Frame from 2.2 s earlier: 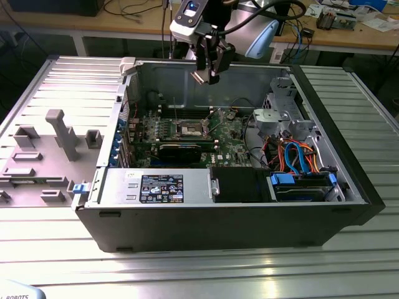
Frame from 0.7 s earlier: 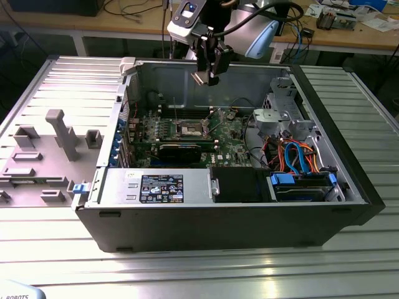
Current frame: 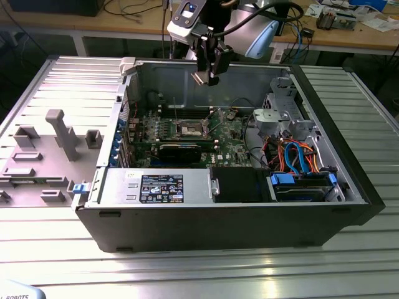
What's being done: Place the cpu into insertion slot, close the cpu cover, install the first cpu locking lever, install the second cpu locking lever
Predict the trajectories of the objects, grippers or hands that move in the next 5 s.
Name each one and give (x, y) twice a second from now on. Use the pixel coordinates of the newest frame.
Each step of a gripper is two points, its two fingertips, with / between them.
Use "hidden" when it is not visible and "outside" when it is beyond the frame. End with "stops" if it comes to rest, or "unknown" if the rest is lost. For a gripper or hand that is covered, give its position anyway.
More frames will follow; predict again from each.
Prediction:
gripper: (211, 84)/(202, 73) (211, 84)/(202, 73) (211, 85)/(203, 74) (211, 85)/(203, 74) (211, 85)/(203, 74) (211, 85)/(203, 74) (211, 85)/(204, 74) (210, 87)/(204, 75) (207, 88)/(201, 76) stops

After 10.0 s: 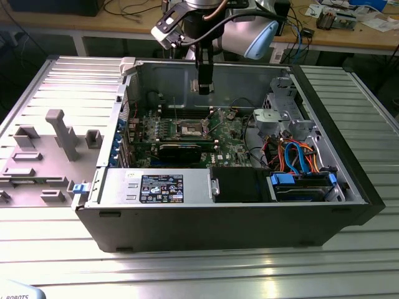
silver CPU chip: (202, 86) (202, 86) (202, 87) (201, 89) (200, 92) (199, 93) (199, 93) (199, 93) (199, 93) (199, 97) (199, 100)
gripper: (204, 93)/(203, 81) (203, 94)/(203, 82) (203, 94)/(203, 82) (202, 96)/(202, 84) (201, 99)/(200, 87) (201, 100)/(199, 88) (201, 100)/(199, 88) (201, 100)/(199, 88) (201, 101)/(199, 89) (200, 104)/(198, 92) (199, 109)/(198, 97)

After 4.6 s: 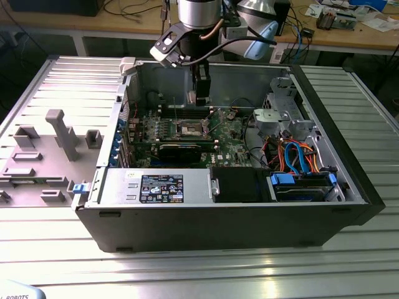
silver CPU chip: (199, 97) (198, 101) (198, 104) (198, 107) (198, 107) stops
gripper: (200, 105)/(198, 93) (199, 110)/(198, 98) (199, 113)/(198, 101) (199, 114)/(198, 102) (199, 115)/(198, 103) stops

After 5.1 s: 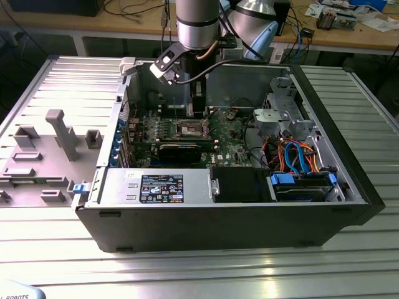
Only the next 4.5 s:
silver CPU chip: (197, 110) (197, 111) (197, 112) (197, 113) (195, 115) (194, 116) (194, 117) stops
gripper: (198, 117)/(198, 105) (198, 117)/(198, 105) (198, 118)/(197, 106) (197, 122)/(197, 110) (196, 123)/(195, 111) (196, 124)/(195, 112) (195, 124)/(195, 112) (195, 124)/(195, 112) (195, 126)/(195, 114) (195, 128)/(195, 116)

